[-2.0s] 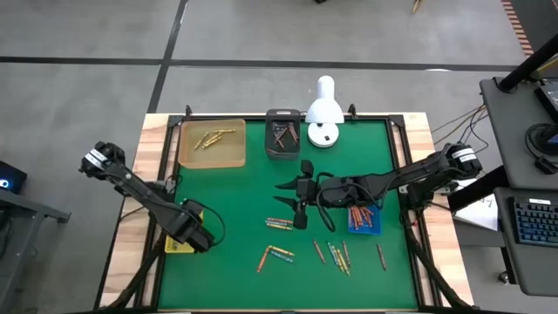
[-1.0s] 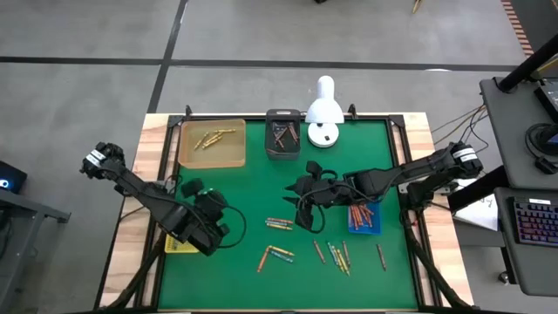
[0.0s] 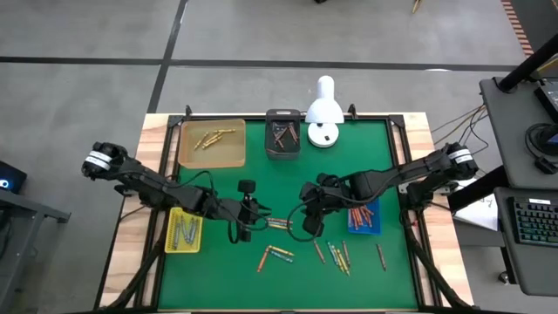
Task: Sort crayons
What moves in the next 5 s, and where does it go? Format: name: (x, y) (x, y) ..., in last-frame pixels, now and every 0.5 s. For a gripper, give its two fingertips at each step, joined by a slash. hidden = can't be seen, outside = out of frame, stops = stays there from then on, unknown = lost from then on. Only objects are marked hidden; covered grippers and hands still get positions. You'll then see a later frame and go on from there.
orange crayon: (280, 221) (280, 221) (280, 221) (280, 221) (280, 221) (280, 220) (277, 212) (274, 203) (275, 178) (280, 172) hidden
yellow crayon: (279, 227) (279, 227) (279, 227) (279, 227) (279, 228) (276, 235) (274, 241) (272, 245) stops
robot's left gripper: (270, 211)/(270, 213) (263, 201)/(263, 204) (252, 191)/(252, 194) (252, 191)/(252, 193) (252, 190)/(252, 193) (252, 190)/(252, 193) (252, 191)/(252, 194) (252, 196)/(252, 201) (251, 192)/(251, 198) stops
robot's right gripper: (302, 211)/(304, 205) (282, 216)/(282, 211) (277, 219)/(278, 214) (279, 219)/(279, 214) (279, 221)/(280, 216) (281, 219)/(282, 215) (283, 209)/(283, 208) (276, 204)/(277, 204) (276, 176)/(276, 176) (292, 177)/(292, 177) (331, 196)/(331, 196)

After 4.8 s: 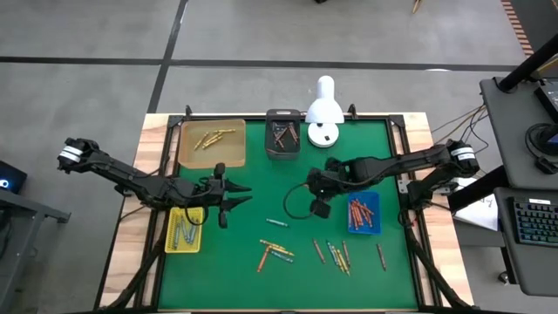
robot's left gripper: (251, 190)/(252, 196) (251, 190)/(252, 196) (251, 190)/(252, 196) (251, 190)/(252, 196) (252, 193)/(253, 199) (262, 199)/(262, 204) (272, 205)/(273, 210) (277, 208)/(278, 214) (278, 220)/(278, 228) (276, 218)/(276, 225) (277, 214)/(277, 221)
robot's right gripper: (314, 190)/(314, 190) (359, 205)/(359, 204) (373, 208)/(374, 207) (355, 200)/(357, 197) (316, 200)/(317, 196) (310, 194)/(310, 191) (317, 193)/(317, 190) stops

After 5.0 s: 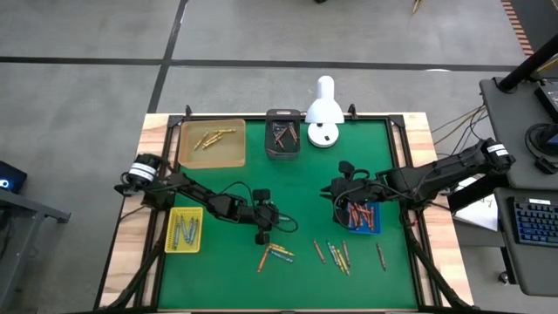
blue crayon: (278, 217) (266, 213) hidden hidden hidden hidden hidden hidden hidden hidden hidden
robot's left gripper: (277, 214)/(277, 221) (273, 217)/(273, 217) (216, 222)/(216, 222) (180, 225)/(180, 225) (179, 224)/(181, 226) (190, 224)/(193, 227) (198, 227)/(200, 231) (197, 229)/(199, 233) (197, 238)/(199, 242) (208, 239)/(210, 242) (208, 239)/(211, 242)
robot's right gripper: (320, 195)/(320, 192) (320, 194)/(320, 192) (319, 194)/(319, 191) (318, 194)/(318, 191) (318, 194)/(318, 191) (318, 205)/(318, 202) (318, 231)/(319, 228) (353, 252)/(354, 249) (377, 262)/(378, 261) (372, 253)/(372, 253) (387, 251)/(392, 246)

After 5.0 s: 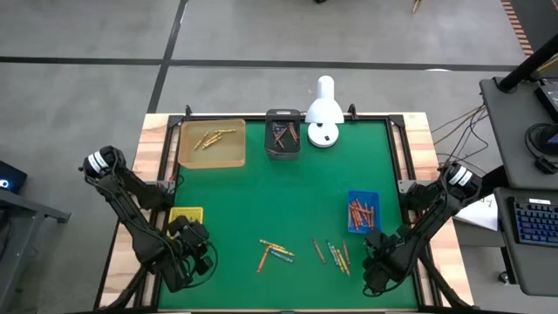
brown crayon: hidden hidden hidden hidden hidden (279, 179) hidden hidden hidden hidden (278, 148)
robot's left gripper: (208, 239)/(211, 242) (209, 239)/(211, 242) (209, 239)/(211, 243) (215, 237)/(217, 242) (242, 238)/(243, 243) (245, 227)/(245, 232) (237, 213)/(237, 218) (240, 193)/(241, 197) (242, 186)/(243, 191) (243, 187)/(244, 191) (250, 191)/(251, 196)
robot's right gripper: (387, 251)/(392, 246) (381, 257)/(388, 252) (383, 255)/(383, 255) (379, 265)/(379, 265) (323, 261)/(323, 261) (281, 192)/(281, 192) (278, 137)/(278, 137) (275, 134)/(275, 134) (274, 135)/(276, 133) (271, 142)/(274, 137) (268, 163)/(270, 159)

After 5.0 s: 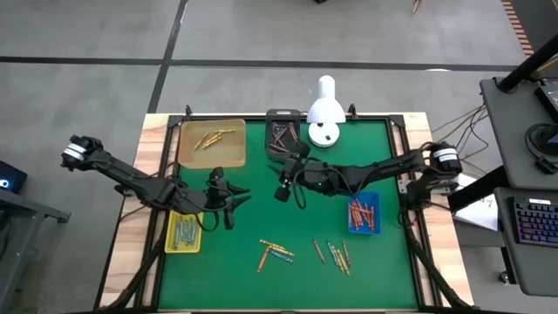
robot's left gripper: (250, 191)/(251, 196) (258, 203)/(259, 207) (265, 217)/(266, 222) (264, 232)/(264, 237) (261, 237)/(261, 241) (264, 238)/(262, 249) (265, 238)/(264, 248) (264, 234)/(264, 244) (266, 235)/(266, 243) (266, 237)/(266, 240) (266, 235)/(266, 235)
robot's right gripper: (268, 163)/(270, 159) (279, 180)/(280, 175) (293, 206)/(294, 201) (307, 252)/(307, 248) (341, 255)/(343, 252) (343, 249)/(344, 246) (341, 247)/(342, 244) (340, 245)/(341, 242) (339, 244)/(340, 241) (337, 244)/(339, 241) (335, 241)/(336, 238)

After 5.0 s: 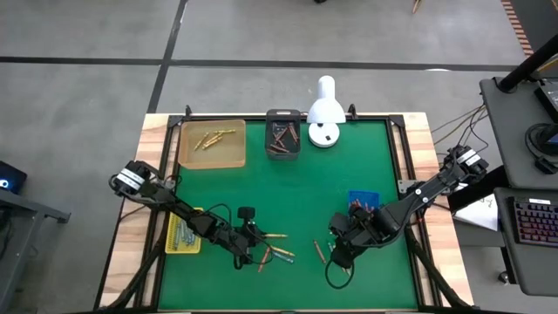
yellow crayon: (274, 235) (265, 212) hidden hidden hidden hidden (219, 150) (222, 150) (226, 152) stops
robot's left gripper: (266, 235)/(266, 235) (258, 214)/(258, 214) (221, 164)/(221, 164) (203, 146)/(203, 146) (200, 143)/(202, 145) (214, 146)/(216, 148) (245, 168)/(247, 171) (249, 181)/(250, 184) stops
robot's right gripper: (335, 241)/(336, 238) (326, 232)/(327, 228) (302, 208)/(303, 204) (299, 183)/(300, 180) (299, 182)/(300, 178) (295, 202)/(296, 199) (317, 242)/(319, 240) (321, 248)/(323, 245) (315, 241)/(319, 235) (316, 246)/(321, 240) (314, 245)/(314, 245)

